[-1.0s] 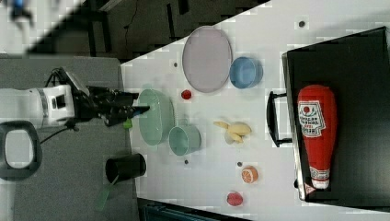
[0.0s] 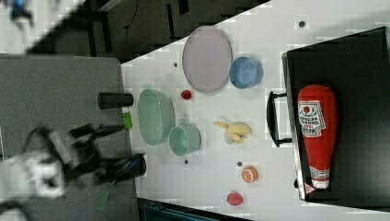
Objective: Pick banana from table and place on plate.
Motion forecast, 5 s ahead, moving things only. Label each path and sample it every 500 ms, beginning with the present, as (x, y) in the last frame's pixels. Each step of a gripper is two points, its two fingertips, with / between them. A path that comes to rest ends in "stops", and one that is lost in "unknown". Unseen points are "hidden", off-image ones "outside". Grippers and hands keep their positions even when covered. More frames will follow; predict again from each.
peeled toy banana: (235, 130) (235, 130) (235, 130) (235, 130) (233, 129) (226, 126) (218, 124) (180, 110) (140, 94) (152, 76) (181, 60)
black two-finger gripper: (126, 127)/(140, 157) (171, 123)/(186, 147) (212, 118)/(228, 137) (224, 124)/(239, 141) (232, 128)/(243, 143) (224, 126)/(233, 137) (215, 125)/(221, 132) (178, 112)/(185, 119) (141, 98)/(148, 105) (152, 80)/(158, 86) (179, 65)/(184, 70)

